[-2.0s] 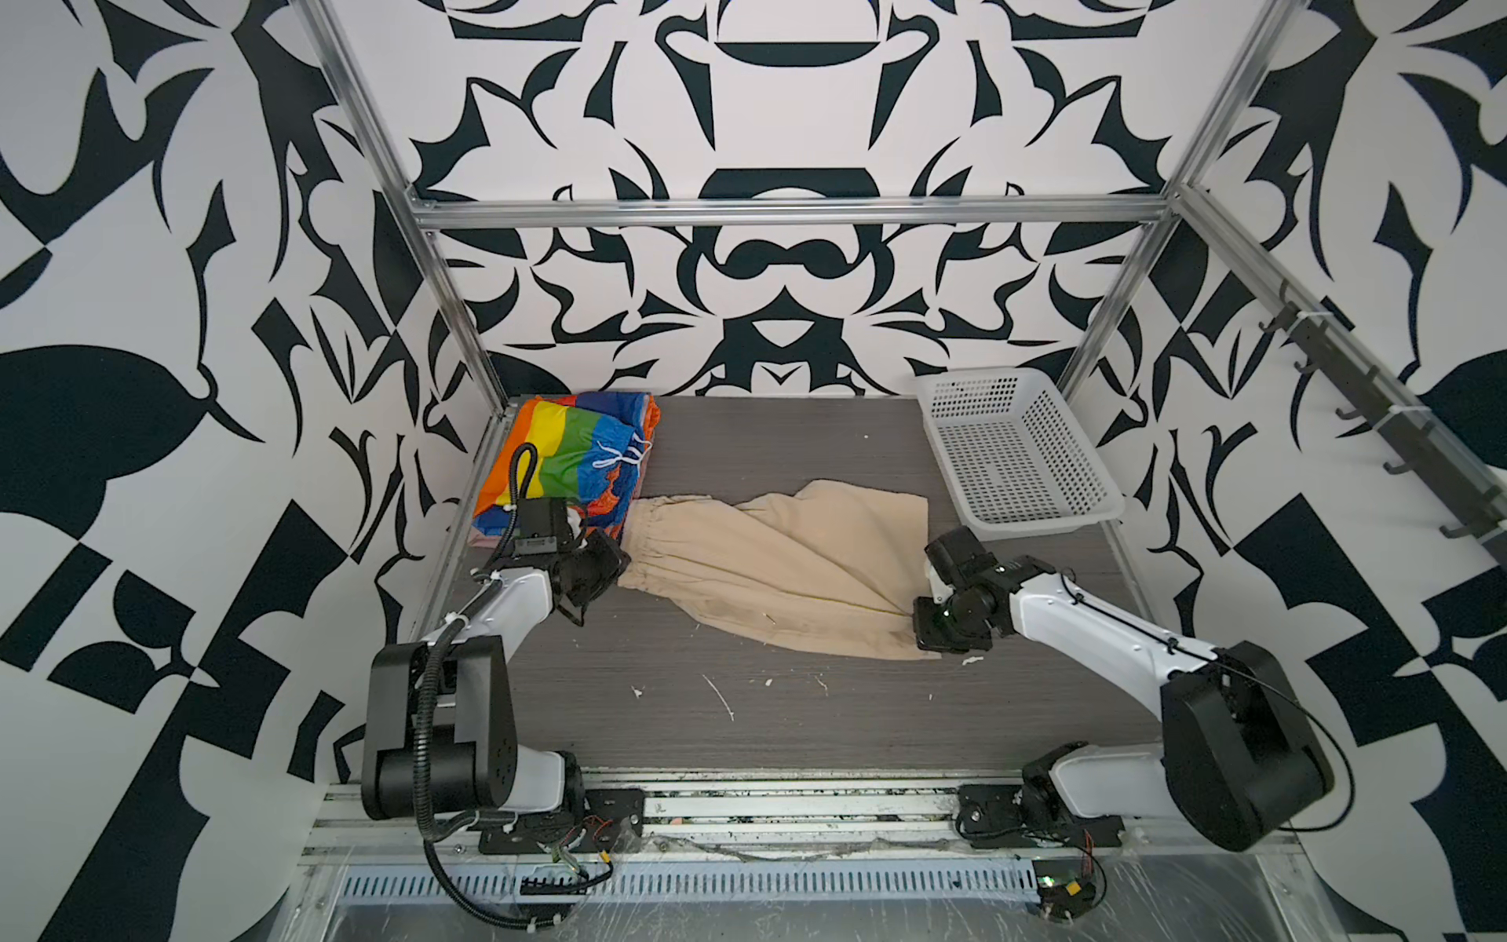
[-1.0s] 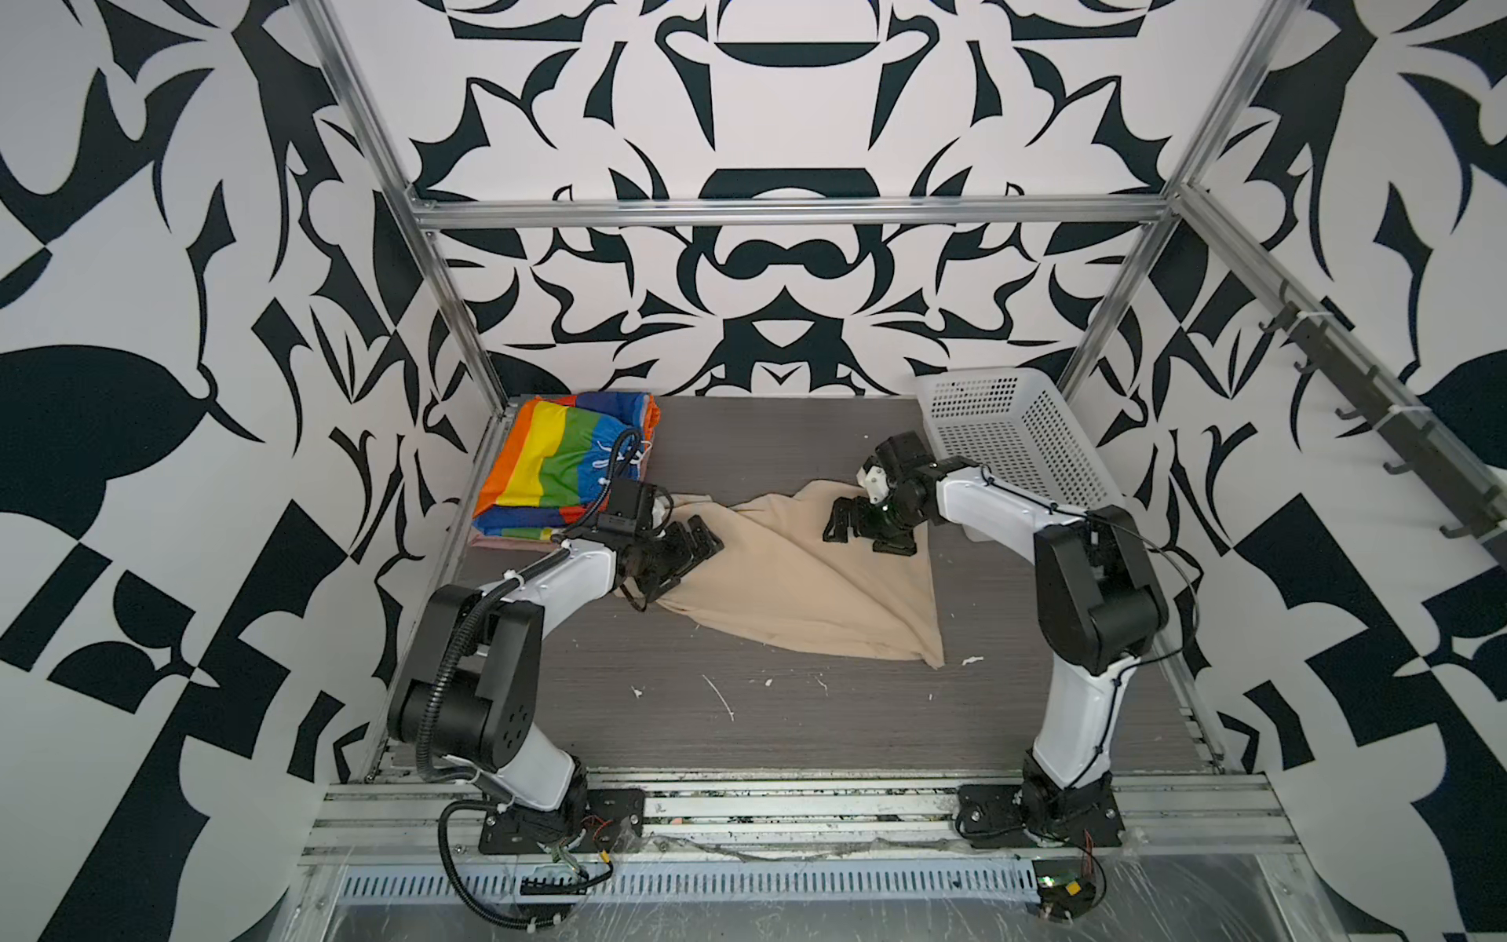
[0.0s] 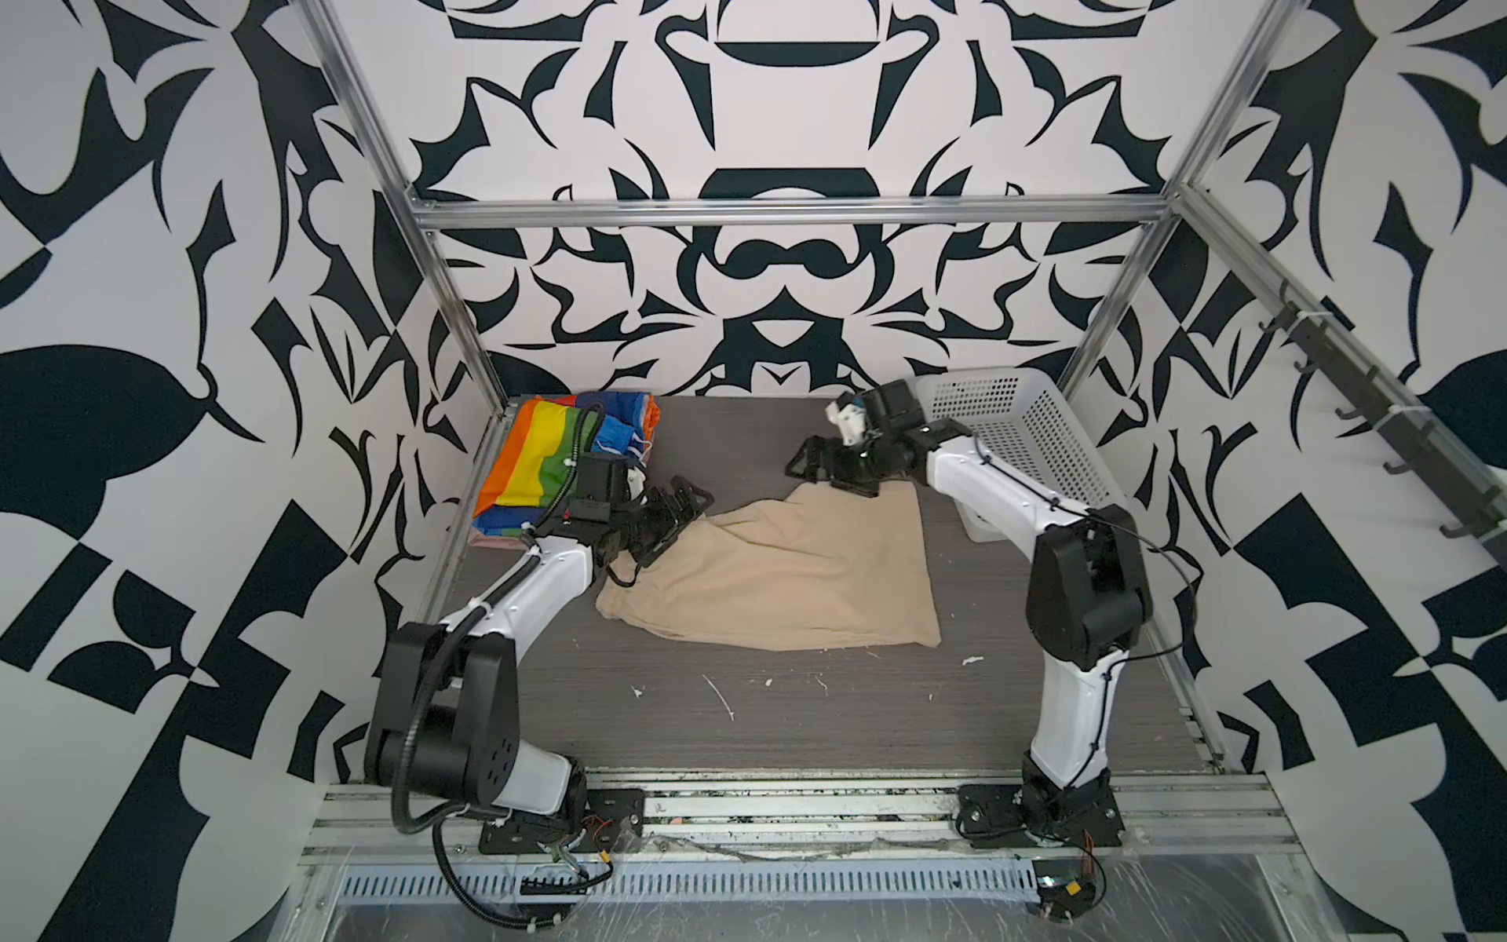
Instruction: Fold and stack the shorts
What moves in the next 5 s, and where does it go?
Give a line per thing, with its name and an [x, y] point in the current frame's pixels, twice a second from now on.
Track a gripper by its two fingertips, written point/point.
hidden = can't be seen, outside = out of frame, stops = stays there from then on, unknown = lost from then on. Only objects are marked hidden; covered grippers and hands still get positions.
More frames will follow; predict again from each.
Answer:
beige shorts: [789, 575] [790, 571] [792, 568] [794, 565] [794, 565] [798, 563] [799, 563] [800, 563] [805, 561] stops
robot's left gripper: [676, 536]/[711, 499] [664, 582]/[699, 544] [652, 606]/[689, 568] [694, 516]/[731, 483] [679, 532]/[716, 500] [676, 534]/[716, 503] [615, 613]/[658, 578] [625, 570]/[662, 545] [658, 567]/[661, 566] [666, 543]/[670, 542] [688, 503]/[692, 503]
robot's right gripper: [789, 471]/[832, 482] [745, 505]/[779, 518] [809, 461]/[843, 474] [822, 497]/[863, 507] [846, 555]/[890, 569] [887, 554]/[938, 567] [869, 552]/[923, 555] [869, 552]/[923, 556] [868, 553]/[921, 556] [868, 550]/[921, 554] [799, 497]/[840, 510]

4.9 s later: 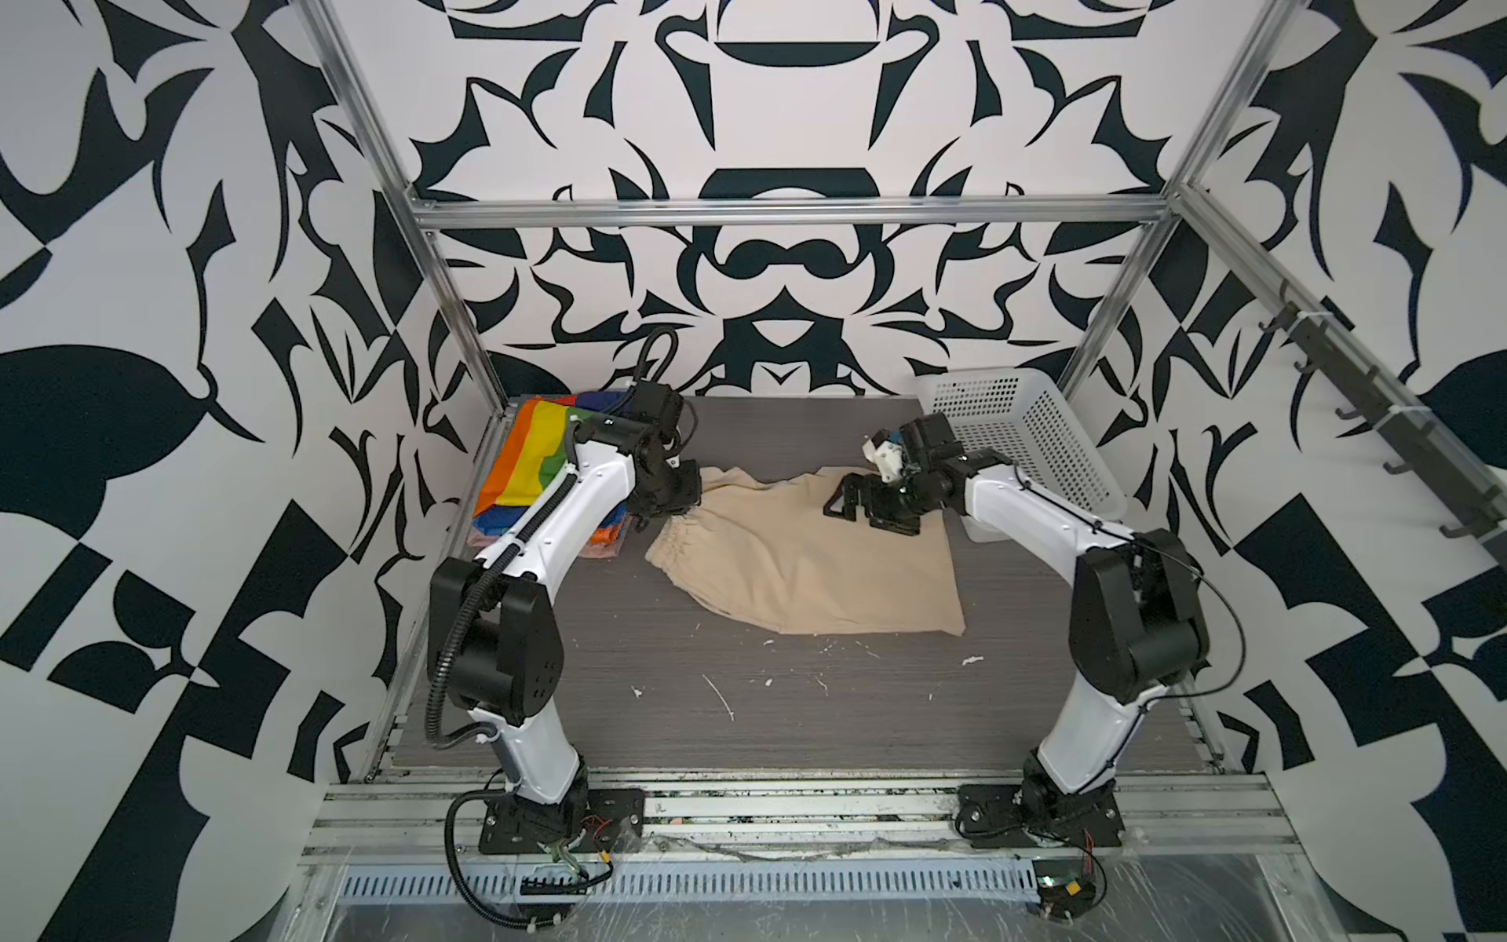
robot's left gripper: [684, 508]/[688, 508] [692, 510]/[696, 510] [693, 505]/[696, 504] [698, 502]/[701, 501] [689, 507]/[693, 506] [656, 506]/[660, 505] [649, 474]/[652, 473] [718, 472]/[722, 471] [798, 499]/[801, 498] [816, 497]/[854, 470] [741, 498]/[769, 459]
robot's right gripper: [824, 512]/[868, 523] [752, 477]/[784, 496] [765, 458]/[798, 478] [772, 565]/[812, 574] [771, 610]/[814, 611] [813, 552]/[860, 554] [845, 561]/[897, 565] [843, 562]/[894, 565] [832, 566]/[882, 570] [847, 538]/[896, 547] [819, 542]/[871, 543]

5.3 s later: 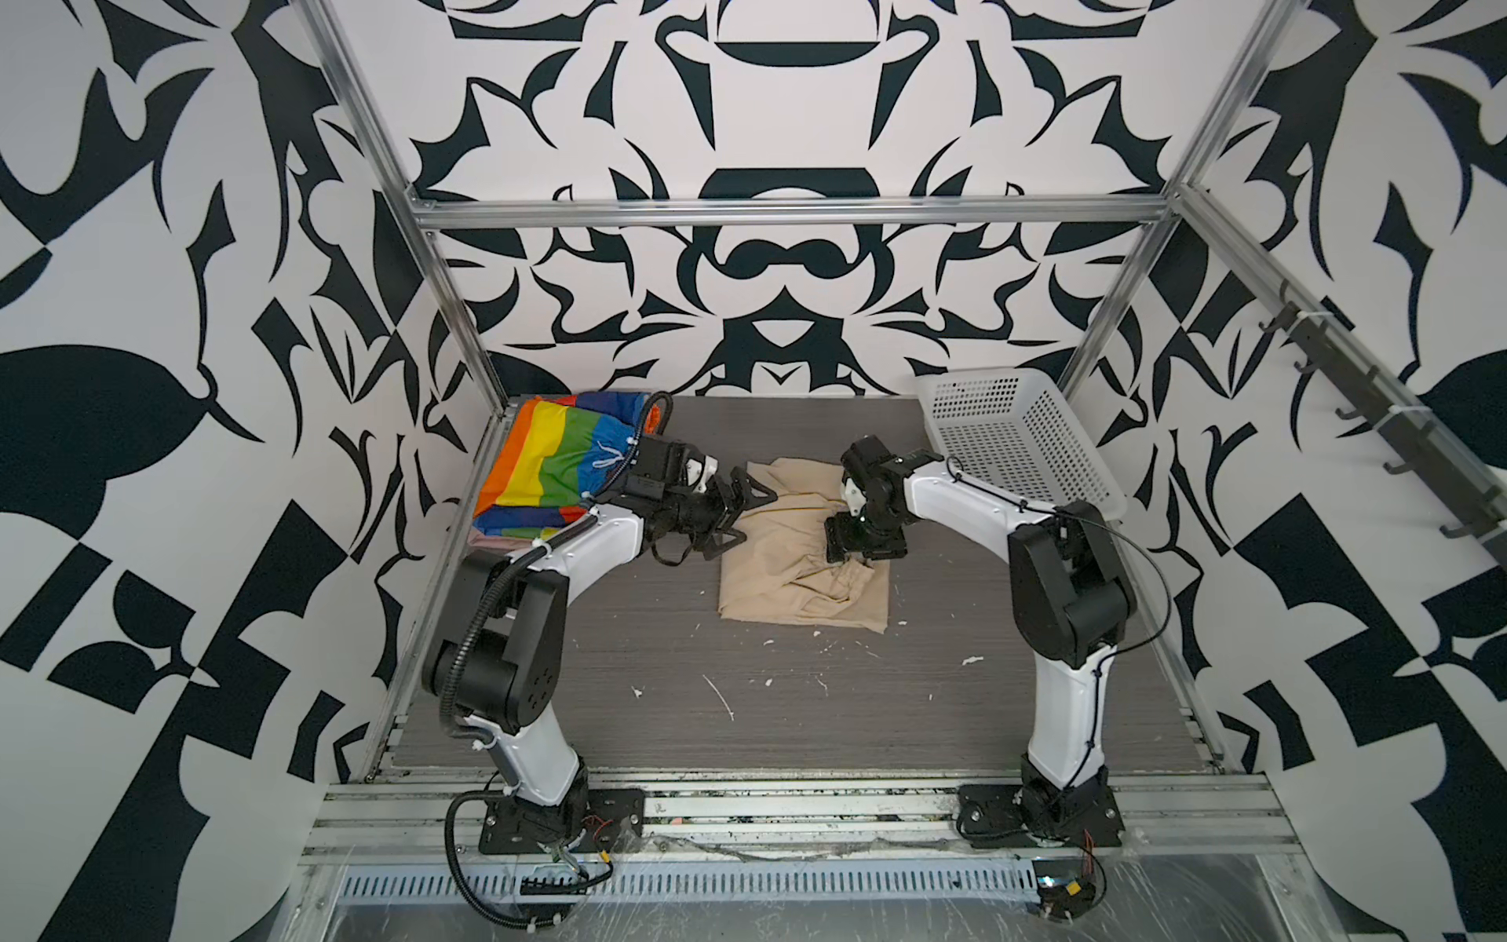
robot's left gripper: [747, 537]/[777, 498] [756, 567]/[787, 528] [751, 551]/[786, 517] [747, 536]/[789, 514] [747, 591]/[793, 570] [704, 505]/[762, 510] [721, 537]/[774, 535] [748, 587]/[797, 577] [758, 584]/[805, 572] [750, 475]/[795, 459] [743, 484]/[784, 477]
robot's right gripper: [829, 560]/[869, 558] [851, 544]/[852, 544] [879, 582]/[880, 582] [855, 538]/[877, 538] [830, 551]/[852, 553] [837, 515]/[887, 516] [832, 535]/[882, 536] [855, 517]/[857, 517] [875, 523]/[876, 523] [862, 502]/[897, 506] [841, 531]/[878, 533]

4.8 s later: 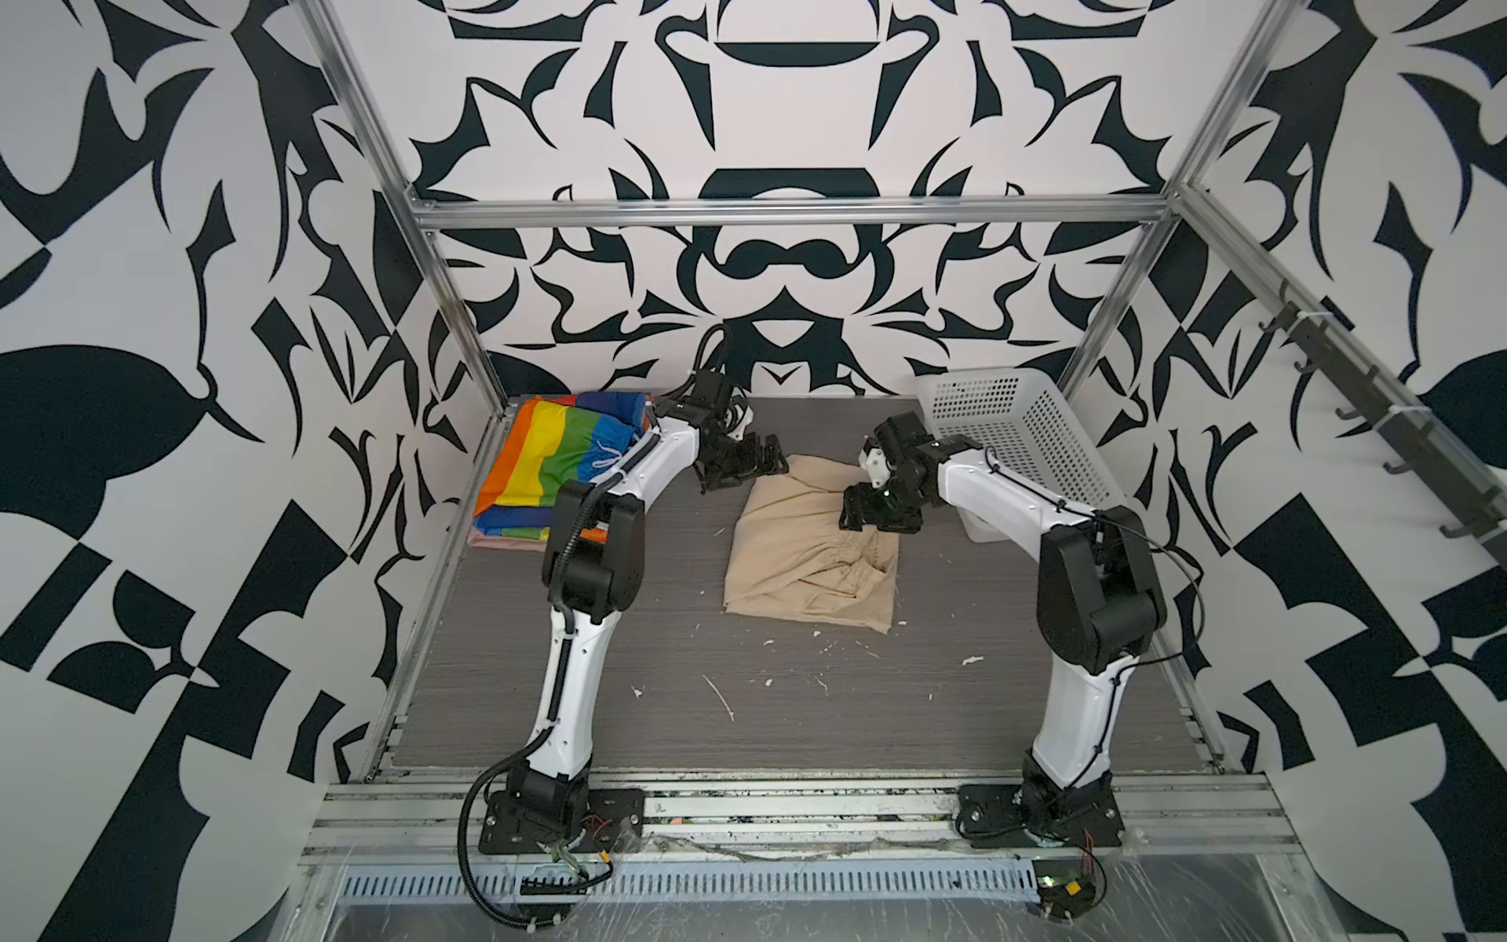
beige shorts: [815, 544] [815, 544] [812, 542] [810, 528] [800, 523] stops
robot's left gripper: [744, 481]/[788, 469] [754, 480]/[771, 478] [759, 479]/[760, 478] [730, 481]/[731, 480] [722, 473]/[723, 473] [721, 478]/[722, 477] [718, 477]/[719, 476] [691, 461]/[722, 431] [707, 518]/[744, 492] [715, 542]/[749, 524] [731, 535]/[743, 531]
robot's right gripper: [843, 524]/[880, 527] [841, 535]/[875, 537] [852, 539]/[859, 540] [864, 528]/[867, 528] [829, 511]/[868, 512] [805, 552]/[847, 551] [831, 563]/[874, 563] [826, 510]/[877, 511] [809, 523]/[855, 530] [818, 506]/[864, 514] [836, 516]/[883, 527]

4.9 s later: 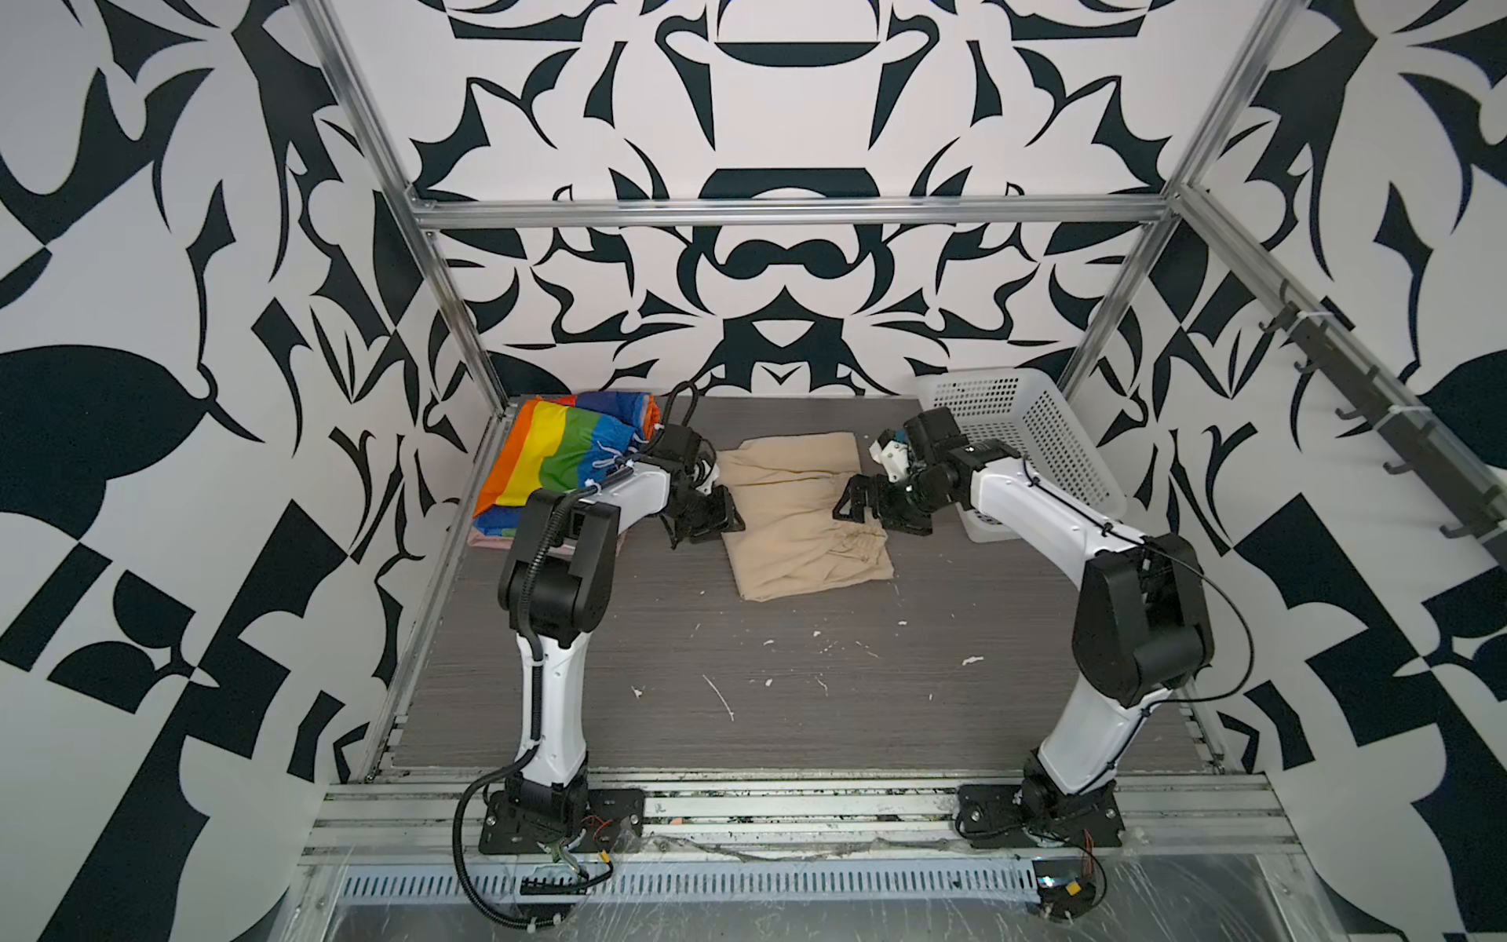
beige shorts: [803, 516] [787, 506] [712, 495] [653, 466] [628, 448] [617, 443] [605, 438] [603, 447] [593, 450] stops
robot's left gripper: [726, 536]/[745, 529] [722, 494]/[724, 494] [646, 447]/[648, 448] [632, 402]/[634, 404] [623, 379]/[624, 381] [587, 373]/[589, 375] [535, 391]/[537, 393] [522, 418]/[524, 419] [511, 437]/[513, 438] [511, 457]/[514, 457] [474, 436]/[533, 446]
robot's right gripper: [834, 515]/[881, 525] [838, 523]/[883, 535] [794, 519]/[838, 527] [774, 505]/[816, 514] [771, 502]/[812, 511] [770, 501]/[810, 511] [761, 501]/[800, 511] [760, 514]/[800, 525] [760, 521]/[801, 532] [761, 521]/[801, 533] [770, 521]/[813, 531]

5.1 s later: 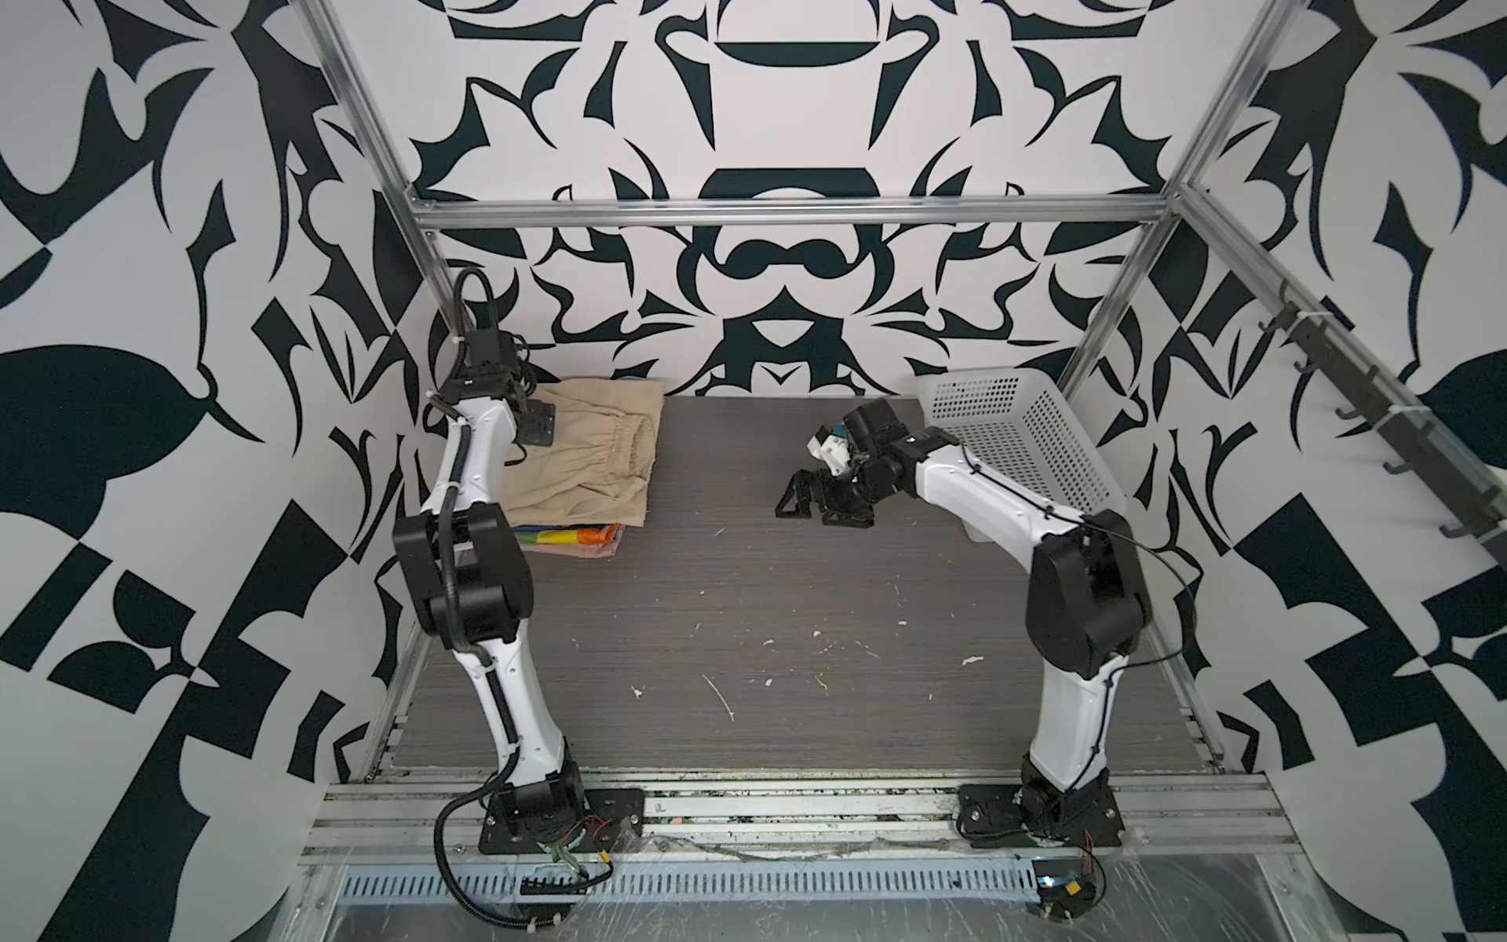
white plastic basket: [1015, 452] [1015, 452] [1015, 452] [975, 455] [852, 451] stops
robot's left gripper: [475, 423]/[537, 428] [555, 381]/[626, 387] [693, 440]/[753, 461] [700, 452]/[758, 473] [685, 469]/[744, 490] [659, 470]/[720, 489] [526, 505]/[590, 493] [548, 558]/[605, 545] [570, 538]/[625, 534] stops
robot's right gripper: [780, 511]/[824, 520] [931, 466]/[987, 483] [934, 485]/[981, 501] [900, 488]/[907, 490] [779, 491]/[786, 492] [748, 490]/[778, 500] [854, 421]/[904, 442] [974, 528]/[1037, 542] [972, 556]/[1034, 565] [963, 539]/[1024, 547] [963, 539]/[1023, 546]

